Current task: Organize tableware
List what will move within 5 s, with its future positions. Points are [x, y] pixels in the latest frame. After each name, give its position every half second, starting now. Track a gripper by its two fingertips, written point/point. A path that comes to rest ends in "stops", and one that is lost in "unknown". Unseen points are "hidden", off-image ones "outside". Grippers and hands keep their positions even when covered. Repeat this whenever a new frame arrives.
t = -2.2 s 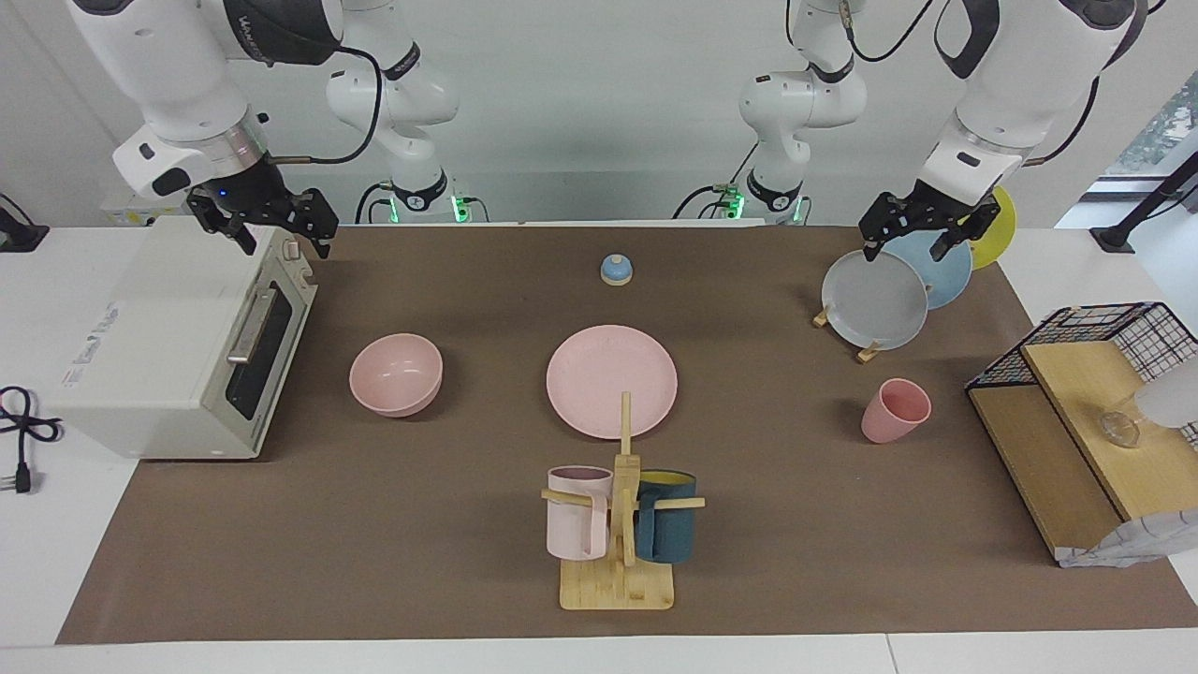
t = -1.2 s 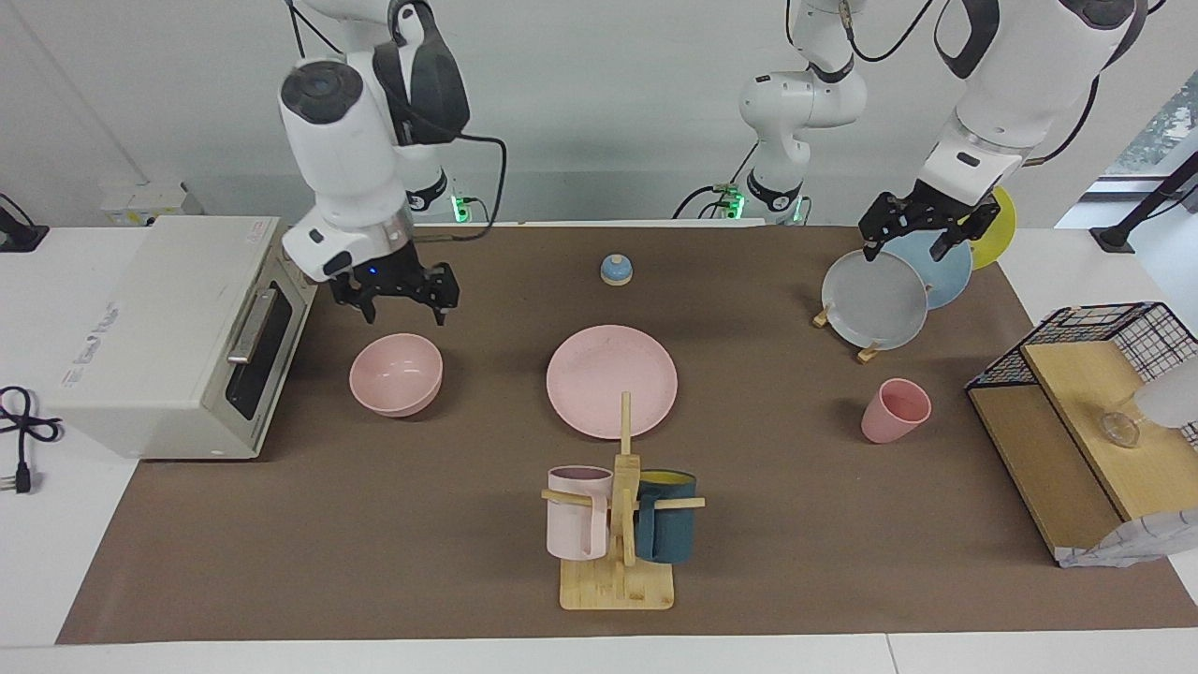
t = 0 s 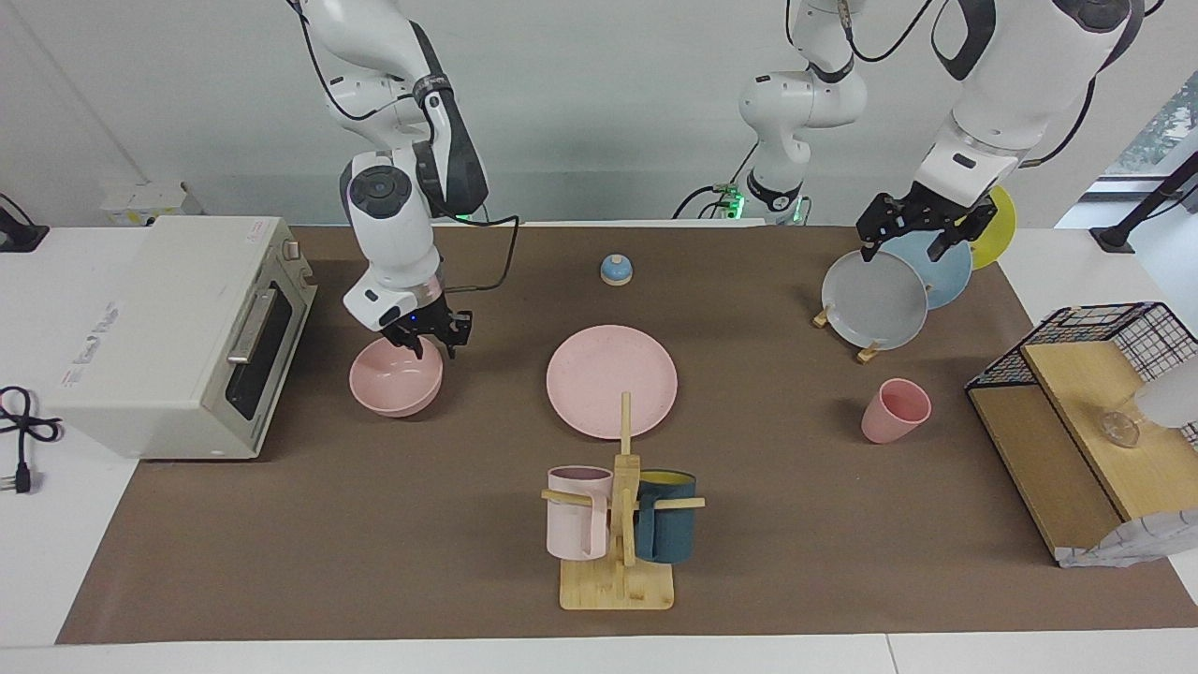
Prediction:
pink bowl: [397, 374] [397, 374] [397, 374] [397, 374] [397, 366] [473, 337] [569, 348] [615, 364] stops
pink cup: [897, 410] [897, 410] [897, 410] [897, 410] [897, 410] [897, 410] [897, 410] [897, 410] [899, 411] [912, 406] [786, 359]
robot's left gripper: [870, 257]/[932, 256] [869, 256]/[931, 255] [869, 256]/[931, 255] [869, 256]/[931, 255] [869, 257]/[931, 256] [872, 317]/[932, 315] [863, 407]/[917, 403] [853, 414]/[905, 410] [865, 417]/[886, 416] [889, 413]/[892, 413] [785, 332]/[788, 331]
robot's right gripper: [421, 356]/[451, 355] [423, 361]/[449, 358] [426, 366]/[451, 362] [432, 367]/[447, 364] [440, 359]/[443, 359] [523, 331]/[525, 331] [644, 353]/[647, 353] [655, 363]/[657, 363] [637, 365]/[662, 365] [476, 364]/[534, 365] [334, 316]/[403, 315]

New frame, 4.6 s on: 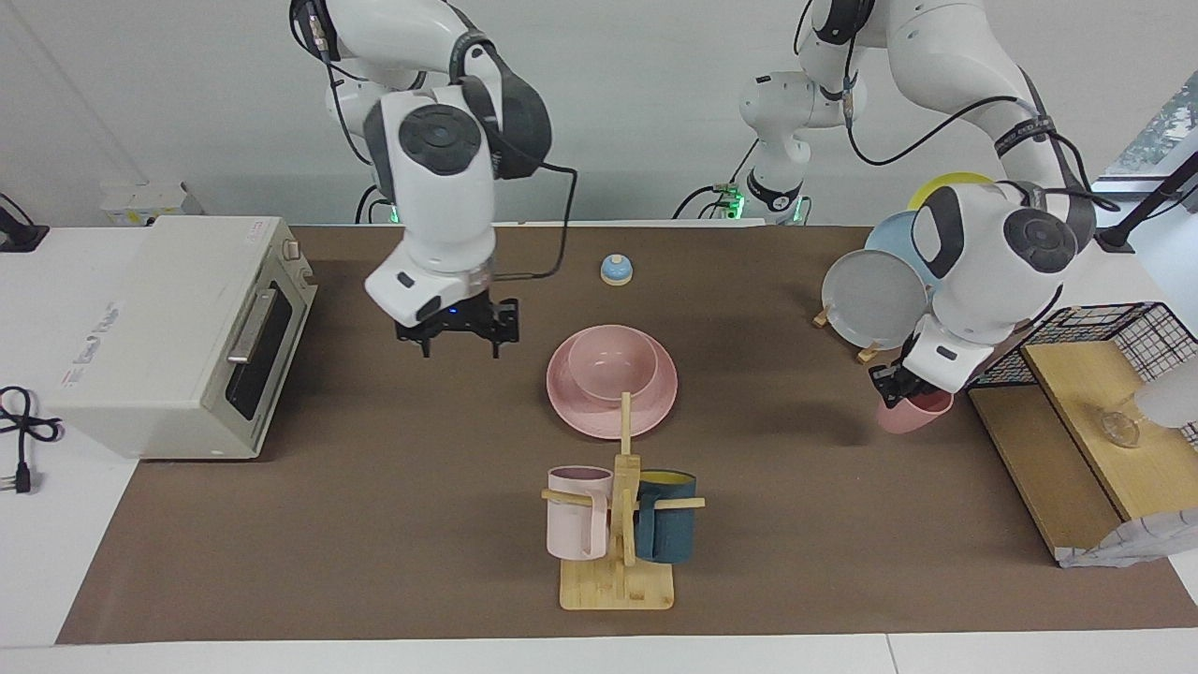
pink cup: [915, 401] [753, 349] [629, 316] [628, 342] [623, 356] stops
robot's left gripper: [891, 404]/[893, 403] [729, 317]/[731, 316] [600, 330]/[603, 330] [605, 350]/[607, 350] [599, 367]/[601, 367] [597, 370]/[599, 370] [583, 376]/[620, 365] [625, 341]/[678, 324] [783, 265]/[845, 254] [866, 253]/[928, 249] [866, 255]/[927, 251]
robot's right gripper: [429, 351]/[492, 352] [320, 305]/[388, 304] [282, 284]/[349, 284] [280, 289]/[346, 289] [280, 288]/[346, 288] [266, 283]/[332, 284] [252, 279]/[318, 280] [247, 263]/[314, 265] [246, 252]/[313, 254] stops

